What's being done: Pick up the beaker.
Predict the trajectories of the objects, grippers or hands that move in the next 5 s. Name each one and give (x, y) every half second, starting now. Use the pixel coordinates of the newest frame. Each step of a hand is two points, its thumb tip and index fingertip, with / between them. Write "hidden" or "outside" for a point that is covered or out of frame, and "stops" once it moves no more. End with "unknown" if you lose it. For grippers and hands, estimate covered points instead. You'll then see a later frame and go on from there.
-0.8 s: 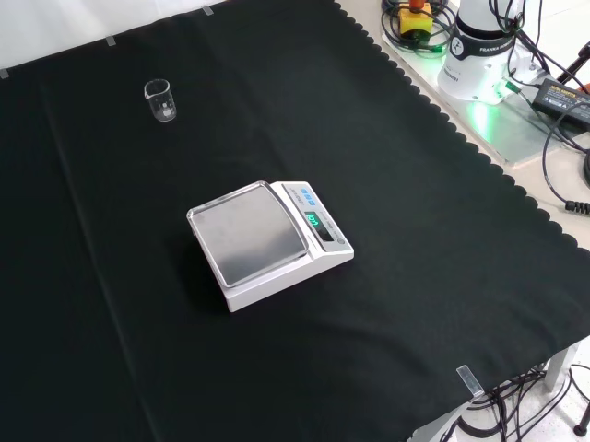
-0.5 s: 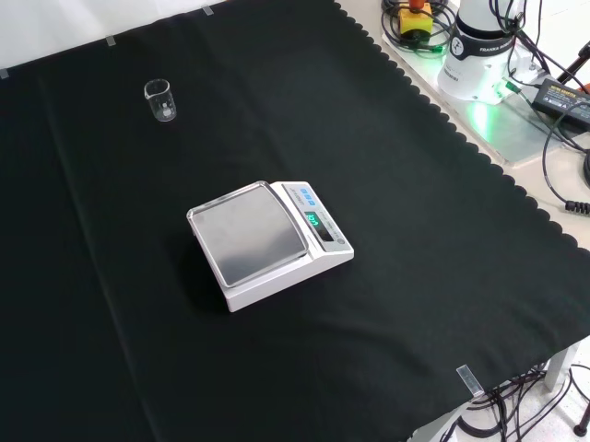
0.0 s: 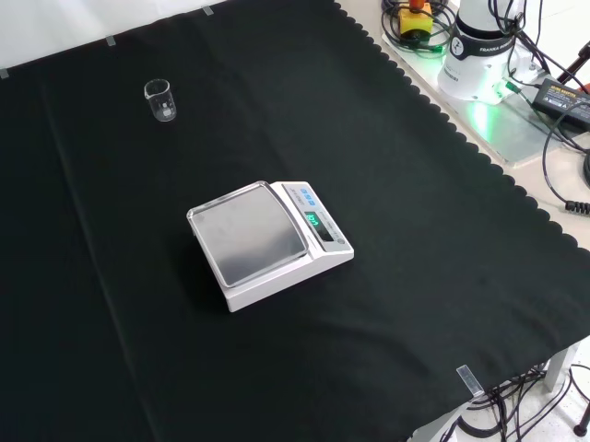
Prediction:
white and black robot hand: outside outside (217, 7)/(185, 0) (183, 18)/(143, 0) (146, 43)/(98, 14) (130, 55)/(86, 26) (141, 59)/(103, 34) (149, 70)/(113, 46) (155, 82)/(119, 59) (160, 95)/(126, 71) (165, 106)/(131, 84)

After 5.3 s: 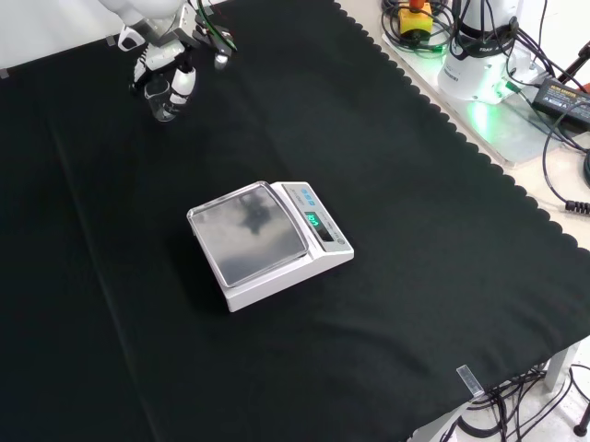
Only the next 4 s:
small clear glass beaker: (160, 100) (160, 100) (161, 100) (166, 99) (166, 97) (164, 96) (163, 94) (164, 88) (171, 91)
white and black robot hand: (168, 111)/(134, 91) (167, 112)/(129, 91) (170, 112)/(133, 96) (179, 109)/(144, 96) (176, 107)/(147, 92) (174, 105)/(146, 89) (173, 103)/(145, 87) (176, 98)/(146, 81) (185, 99)/(150, 84)

